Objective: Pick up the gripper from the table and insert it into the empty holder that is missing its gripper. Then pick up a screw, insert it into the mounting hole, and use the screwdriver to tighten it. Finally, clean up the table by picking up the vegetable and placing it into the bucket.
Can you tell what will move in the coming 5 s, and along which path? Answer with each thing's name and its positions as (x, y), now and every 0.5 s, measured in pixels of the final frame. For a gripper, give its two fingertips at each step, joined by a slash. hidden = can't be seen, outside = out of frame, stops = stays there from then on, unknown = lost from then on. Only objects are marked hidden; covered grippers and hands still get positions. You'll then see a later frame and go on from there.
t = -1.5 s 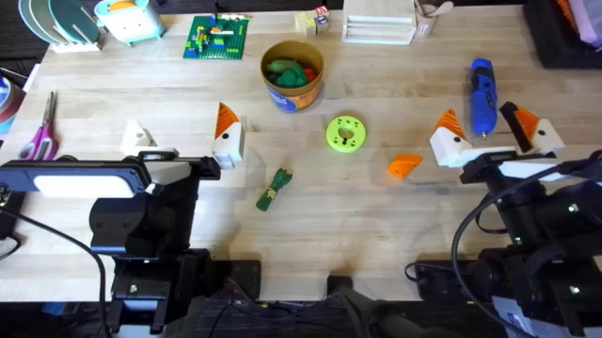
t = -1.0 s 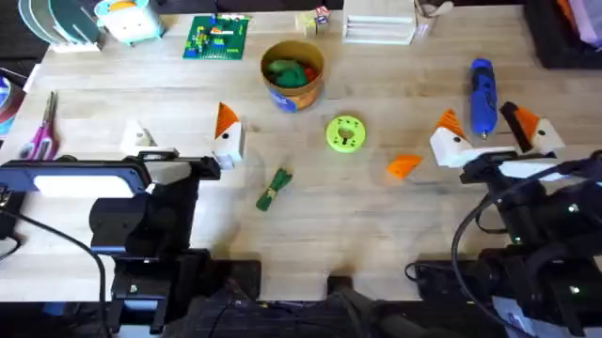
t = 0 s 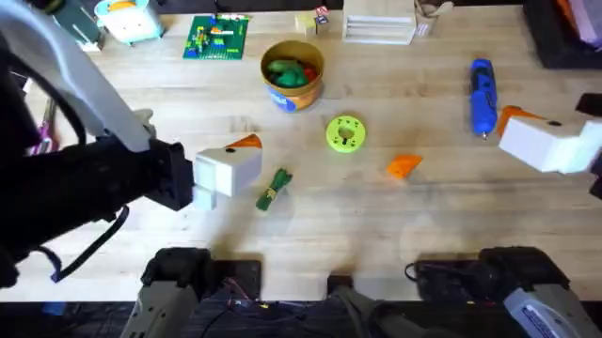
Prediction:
left gripper: (150, 111)/(256, 134) (156, 78)/(262, 101) (161, 46)/(269, 68) (172, 17)/(280, 45) (215, 26)/(313, 77) (268, 84)/(345, 153) (273, 124)/(341, 188) (273, 132)/(340, 195) (274, 133)/(340, 196) (280, 138)/(343, 205) (284, 142)/(345, 211)
right gripper: (507, 107)/(578, 101) (499, 129)/(569, 123) (492, 152)/(559, 145) (487, 165)/(553, 159) (487, 165)/(553, 159) (487, 165)/(553, 159) (487, 165)/(553, 159) (487, 165)/(553, 159) (490, 165)/(557, 159) (483, 148)/(547, 137) (444, 156)/(490, 136)

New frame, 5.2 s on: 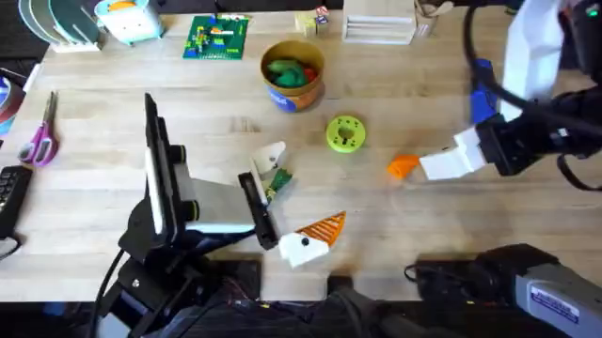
orange gripper fingertip: (404, 166) hidden hidden (410, 157) (411, 120) (357, 125) (310, 156) (305, 162) (300, 166) (294, 161) (279, 161)
right gripper: (422, 169)/(458, 146) (412, 171)/(442, 148) (401, 173)/(425, 150) (411, 157)/(419, 150) (413, 121)/(418, 121) (366, 128)/(368, 134) (322, 153)/(325, 161) (317, 159)/(320, 167) (312, 162)/(316, 170) (305, 156)/(309, 166) (287, 153)/(292, 164)

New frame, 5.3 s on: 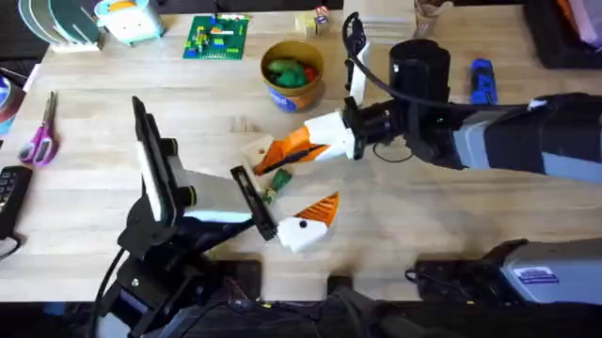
orange gripper fingertip: (275, 156) (275, 152) (273, 150) (274, 151) (278, 154) (283, 157) (287, 159) (288, 161) (289, 161) (285, 161) (281, 154)
left gripper: (271, 135)/(338, 192) (269, 133)/(337, 189) (266, 133)/(335, 185) (267, 133)/(335, 185) (272, 136)/(339, 193) (278, 139)/(342, 201) (281, 140)/(344, 206) (283, 141)/(345, 209) (284, 142)/(345, 210) (283, 141)/(345, 209) (277, 138)/(340, 198)
right gripper: (281, 146)/(286, 158) (276, 143)/(280, 154) (273, 141)/(278, 152) (273, 139)/(279, 150) (276, 138)/(284, 151) (279, 137)/(289, 151) (282, 135)/(293, 151) (287, 136)/(297, 150) (296, 137)/(303, 150) (296, 145)/(302, 155) (290, 140)/(296, 150)

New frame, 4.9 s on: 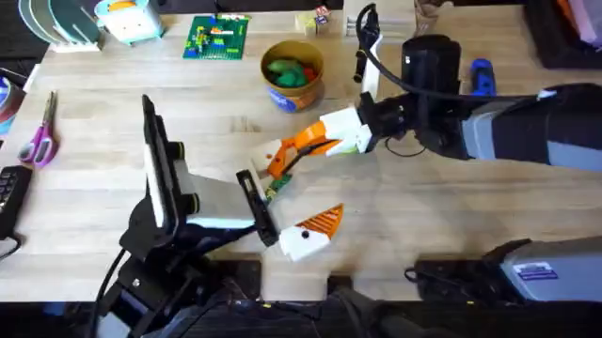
orange gripper fingertip: (282, 158) (274, 141) (261, 142) (261, 143) (261, 144) (262, 145) (266, 146) stops
left gripper: (280, 140)/(342, 204) (262, 130)/(333, 177) (250, 126)/(325, 164) (250, 126)/(325, 164) (257, 127)/(326, 165) (263, 129)/(326, 166) (290, 134)/(330, 172) stops
right gripper: (293, 143)/(298, 153) (281, 129)/(286, 139) (262, 129)/(267, 140) (262, 129)/(267, 140) (263, 128)/(268, 141) (263, 128)/(269, 142) (261, 131)/(269, 146) (266, 115)/(278, 132) (307, 75)/(317, 98) (361, 57)/(367, 77) (353, 107)/(365, 105)

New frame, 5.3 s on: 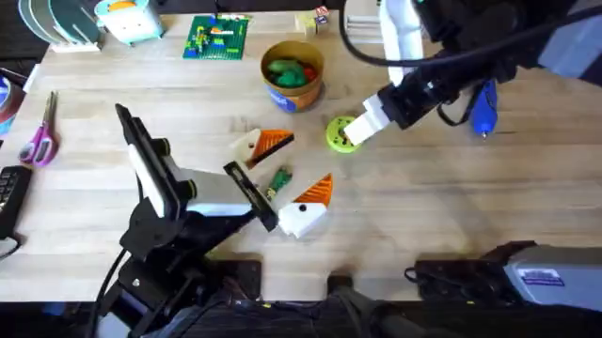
right gripper: (349, 137)/(363, 122) (339, 146)/(353, 131) (340, 146)/(352, 133) (342, 144)/(349, 137) (343, 143)/(347, 138) (347, 131)/(350, 127) (328, 110)/(332, 106) (289, 114)/(293, 110) (246, 137)/(250, 133) (247, 143)/(251, 139) (249, 147)/(253, 143)

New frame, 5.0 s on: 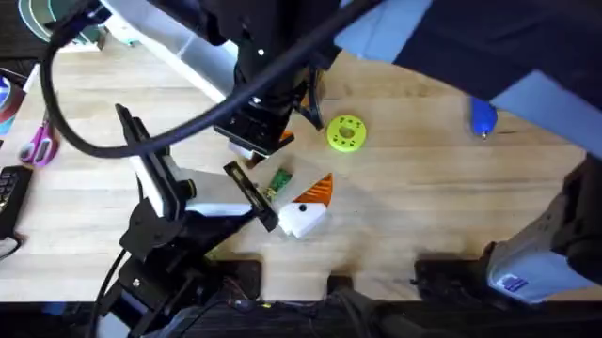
orange gripper fingertip: (269, 146) (269, 146) (269, 146) (273, 150) (281, 160) (285, 163) stops
small black screw: hidden hidden hidden (255, 150) (264, 161) (267, 165) stops
left gripper: (293, 136)/(331, 173) (293, 136)/(331, 173) (293, 136)/(332, 173) (297, 139)/(327, 168) (305, 147)/(316, 157) (309, 150)/(311, 153) stops
right gripper: (249, 147)/(253, 143) (285, 138)/(297, 122) (320, 128)/(341, 101) (352, 131)/(380, 95) (378, 155)/(413, 110) (426, 144)/(457, 103) (479, 108)/(508, 83) (494, 73)/(545, 73) (483, 79)/(530, 78) (473, 85)/(516, 83) (464, 90)/(504, 86)

